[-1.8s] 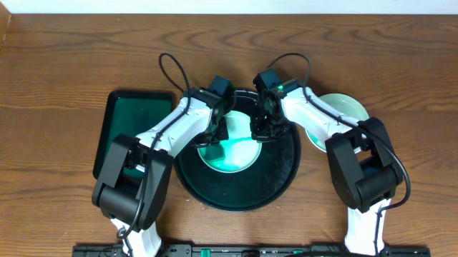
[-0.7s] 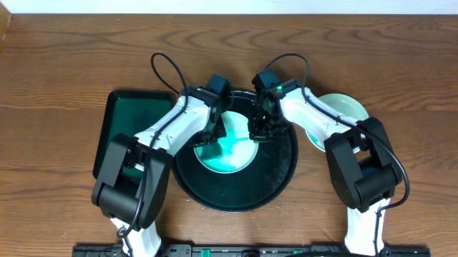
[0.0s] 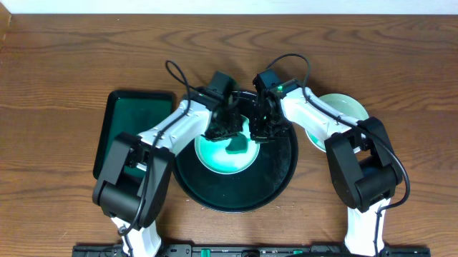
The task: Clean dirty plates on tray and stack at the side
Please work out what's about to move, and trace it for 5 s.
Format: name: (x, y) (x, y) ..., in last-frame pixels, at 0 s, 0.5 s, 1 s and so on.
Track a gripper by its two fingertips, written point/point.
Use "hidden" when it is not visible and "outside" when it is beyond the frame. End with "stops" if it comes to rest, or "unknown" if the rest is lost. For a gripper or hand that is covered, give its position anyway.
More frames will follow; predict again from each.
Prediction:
mint green plate: (227, 143) (227, 143) (232, 127) (237, 111) (238, 110) (227, 121) (314, 105) (337, 122) stops
green scouring sponge: (235, 141) (190, 121) (151, 115) (137, 116) (137, 116) (137, 116) (137, 116) (137, 116) (138, 125) (141, 134) (144, 131)
robot's left gripper: (233, 132)/(234, 132) (195, 126)/(197, 125) (129, 104)/(130, 103) (128, 105)/(130, 104) (128, 105)/(130, 104) (128, 105)/(130, 104) (128, 106)/(130, 105) (128, 106)/(130, 105) (132, 107)/(134, 107) (135, 128)/(147, 128) (105, 110)/(136, 106)
robot's right gripper: (257, 141)/(257, 141) (257, 141)/(257, 141) (265, 120)/(265, 120) (261, 105)/(261, 105) (257, 108)/(257, 108) (248, 118)/(248, 118) (362, 103)/(362, 103) (367, 124)/(376, 129) (324, 95)/(350, 100) (316, 98)/(344, 102) (318, 97)/(349, 101)

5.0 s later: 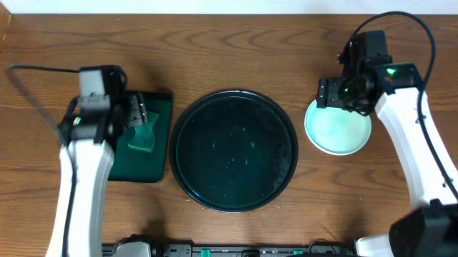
robot's left gripper: (105, 110)/(136, 106) (96, 108)/(129, 102) (96, 108)/(129, 102) (96, 108)/(129, 102) (96, 108)/(129, 102) (96, 108)/(129, 102) (96, 108)/(129, 102) (95, 105)/(128, 98) (111, 138)/(143, 133) (123, 147)/(153, 145) (123, 148)/(153, 145)
robot's right gripper: (318, 97)/(349, 101) (364, 79)/(415, 83) (390, 99)/(446, 104) (354, 127)/(401, 124) (333, 147)/(373, 141) stops

